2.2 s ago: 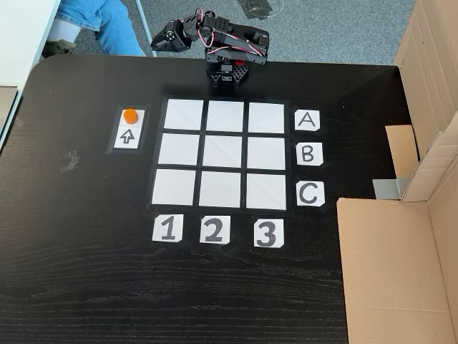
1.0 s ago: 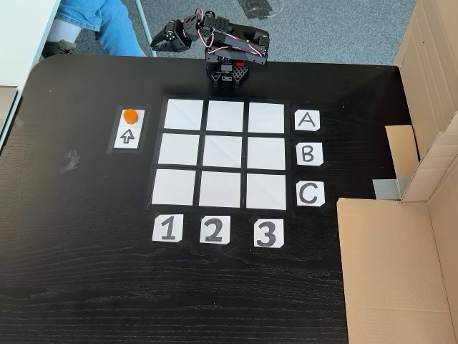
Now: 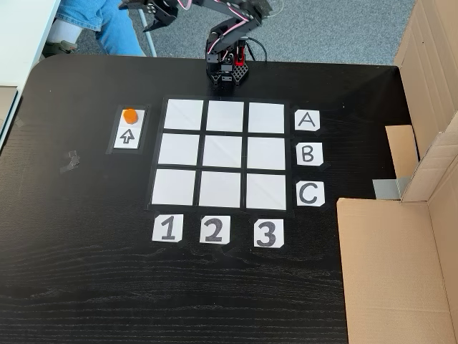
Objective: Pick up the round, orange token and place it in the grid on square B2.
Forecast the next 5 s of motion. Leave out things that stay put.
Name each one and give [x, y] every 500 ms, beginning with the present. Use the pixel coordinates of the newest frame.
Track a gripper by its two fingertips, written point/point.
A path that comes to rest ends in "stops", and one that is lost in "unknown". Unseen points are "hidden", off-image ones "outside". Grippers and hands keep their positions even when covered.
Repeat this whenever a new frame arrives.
round orange token: [130, 116] [130, 116] [130, 116] [130, 116] [130, 116] [130, 116] [130, 116] [131, 116] [128, 109] [132, 99] [157, 93]
gripper: [143, 30]/[119, 13] [139, 46]/[101, 38] [143, 67]/[107, 72] [136, 80]/[101, 89] [139, 94]/[105, 106] [139, 103]/[105, 116] [139, 109]/[105, 122] [137, 113]/[105, 125] [138, 116]/[129, 119] [126, 94]/[117, 95] [151, 92]/[144, 93]

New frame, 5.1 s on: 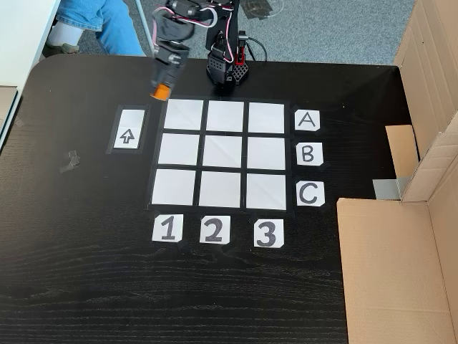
round orange token: [162, 92] [203, 107] [218, 127] [218, 134] [218, 141] [221, 146] stops
gripper: [163, 96]/[157, 98] [205, 111]/[201, 114] [219, 127]/[215, 133] [220, 134]/[216, 141] [218, 139]/[215, 146] [223, 144]/[220, 152] [222, 140]/[210, 168] [194, 127]/[175, 140] [125, 41]/[116, 11] [143, 38]/[143, 38] [154, 49]/[154, 49]

